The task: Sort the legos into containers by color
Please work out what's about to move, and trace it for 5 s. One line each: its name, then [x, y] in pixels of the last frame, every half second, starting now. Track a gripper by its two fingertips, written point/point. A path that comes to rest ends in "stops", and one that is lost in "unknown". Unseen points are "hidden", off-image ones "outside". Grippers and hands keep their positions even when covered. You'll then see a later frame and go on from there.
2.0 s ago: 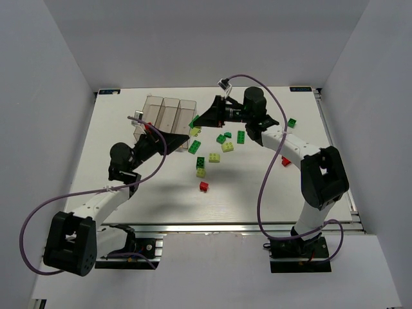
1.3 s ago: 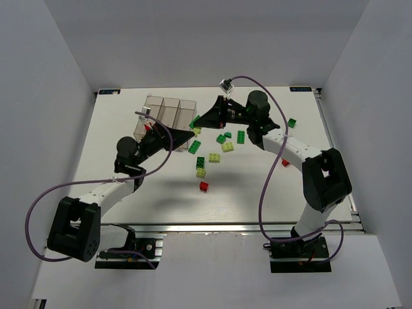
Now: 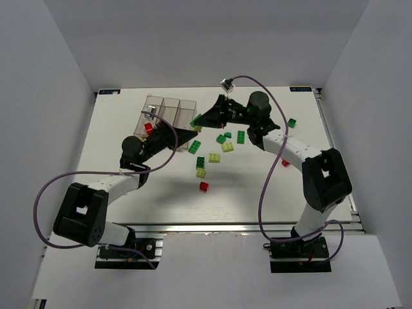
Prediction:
dark green lego brick: [196, 120] [195, 122] [194, 121] [190, 115] [181, 120] [171, 127] [164, 128] [164, 128] hidden hidden hidden
lime green lego brick: [197, 129] [197, 129] [196, 128] [199, 137] [184, 140] [168, 143] [166, 141] [173, 133] [178, 124] [180, 128] [183, 136]
robot's left gripper: [197, 133]/[197, 133] [197, 133]/[197, 133] [197, 134]/[197, 133] [198, 143]/[199, 142] [170, 144]/[175, 142] [158, 154]/[164, 151] [162, 147]/[168, 143] [171, 139]/[176, 134] [178, 127]/[183, 122] [178, 131]/[186, 124] [176, 122]/[184, 115]
robot's right gripper: [193, 121]/[195, 122] [194, 118]/[195, 118] [192, 116]/[193, 116] [188, 109]/[190, 109] [174, 103]/[178, 100] [161, 119]/[166, 115] [162, 118]/[170, 111] [208, 97]/[208, 97] [223, 121]/[223, 121] [225, 134]/[230, 125] [228, 155]/[228, 137]

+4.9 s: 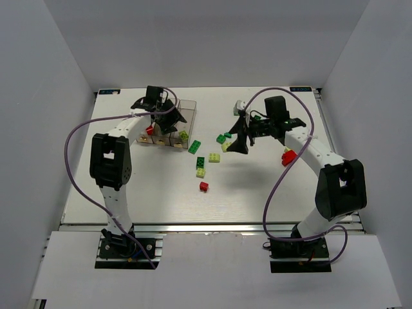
lime green lego brick: [214, 158] [214, 158] hidden [213, 160] [206, 148] [190, 125] [182, 119] hidden hidden [184, 121] [184, 121]
robot's left gripper: [177, 129]/[186, 122] [166, 121]/[176, 114] [144, 148]/[159, 139] [140, 152]/[156, 141] [139, 152]/[154, 142] [139, 156]/[154, 146] [140, 162]/[154, 151] [142, 163]/[156, 152] [151, 163]/[165, 154] [165, 164]/[179, 159] [188, 165]/[204, 164]
robot's right gripper: [226, 149]/[229, 133] [224, 165]/[222, 147] [214, 164]/[215, 148] [213, 167]/[214, 153] [213, 164]/[213, 158] [199, 140]/[200, 134] [184, 121]/[188, 116] [178, 123]/[182, 119] [174, 126]/[183, 117] [191, 111]/[195, 106] [224, 131]/[230, 125]

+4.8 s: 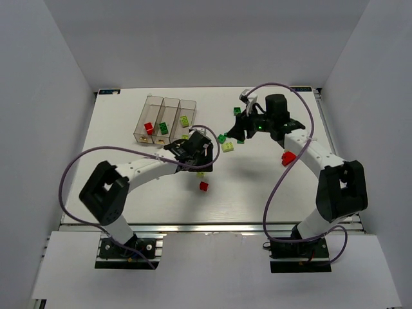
square lime green lego brick: [201, 173] [201, 173] [201, 173] [201, 173] [197, 148] [190, 136] [185, 129] hidden hidden [185, 129] [185, 129]
robot's left gripper: [192, 167]/[209, 167] [192, 171]/[206, 172] [194, 172]/[205, 173] [197, 171]/[205, 172] [200, 169]/[206, 170] [182, 123]/[188, 122] [178, 126]/[187, 125] [179, 122]/[186, 121] [178, 146]/[190, 143] [190, 163]/[203, 162] [194, 164]/[207, 164]
robot's right gripper: [227, 134]/[233, 127] [230, 133]/[236, 127] [231, 132]/[238, 126] [232, 133]/[238, 127] [232, 133]/[238, 127] [233, 135]/[239, 129] [236, 136]/[243, 130] [238, 137]/[245, 131] [245, 141]/[252, 136] [248, 142]/[256, 137] [249, 141]/[258, 137]

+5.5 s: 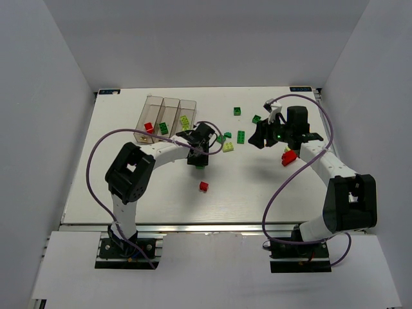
dark green lego brick: [200, 163] [201, 141] [171, 118] [169, 125] [168, 129] stops
robot's left gripper: [197, 164]/[204, 164] [197, 139]/[205, 140] [166, 116]/[173, 115] [162, 124]/[170, 123] [159, 123]/[169, 122] [152, 125]/[166, 121] [159, 137]/[174, 132] [162, 141]/[178, 134] [161, 146]/[177, 139] [178, 170]/[195, 161] [190, 181]/[203, 166]
robot's right gripper: [249, 140]/[257, 136] [251, 139]/[254, 137] [250, 141]/[251, 141] [249, 143]/[252, 141] [249, 145]/[253, 143] [254, 148]/[267, 141] [275, 151]/[290, 143] [285, 154]/[300, 145] [284, 155]/[300, 145] [283, 150]/[298, 142] [278, 148]/[294, 141]

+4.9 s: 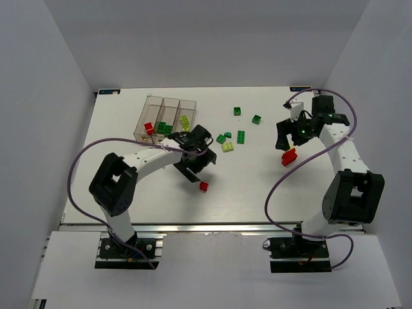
small red lego brick: [204, 187] [204, 187] [208, 185] [177, 154] [147, 124] [143, 119] [149, 118] [153, 113] stops
robot's left gripper: [199, 179]/[213, 164] [198, 189]/[210, 176] [205, 186]/[208, 182] [190, 154]/[193, 149] [142, 123]/[146, 120] [139, 117]/[143, 115] [138, 116]/[149, 110] [131, 119]/[148, 109] [136, 142]/[152, 131] [139, 149]/[153, 137] [139, 152]/[153, 139]
robot's right gripper: [276, 147]/[291, 140] [274, 144]/[289, 137] [275, 143]/[290, 136] [276, 143]/[286, 136] [278, 146]/[279, 145] [275, 150]/[281, 145] [275, 151]/[283, 145] [281, 152]/[297, 144] [283, 160]/[298, 152] [285, 163]/[300, 154] [283, 165]/[297, 157]

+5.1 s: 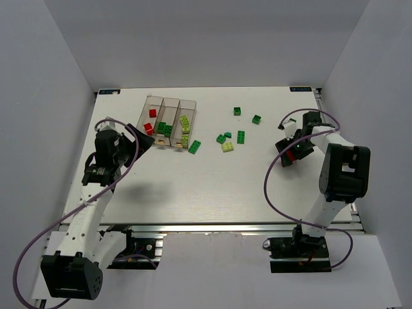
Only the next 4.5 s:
red and lime lego stack: [289, 156] [287, 155] [285, 155] [260, 148] [237, 148] [228, 150] stops
robot's left gripper: [139, 151]/[153, 139] [139, 152]/[153, 139] [148, 149]/[159, 137] [164, 143]/[171, 133] [192, 153]/[201, 145] [209, 157]/[223, 151] [218, 157]/[231, 153] [223, 155]/[233, 152] [227, 156]/[233, 153] [227, 154]/[232, 152]
robot's right gripper: [283, 165]/[297, 157] [283, 163]/[295, 156] [281, 162]/[291, 156] [265, 152]/[271, 142] [235, 159]/[236, 143] [233, 163]/[232, 146] stops

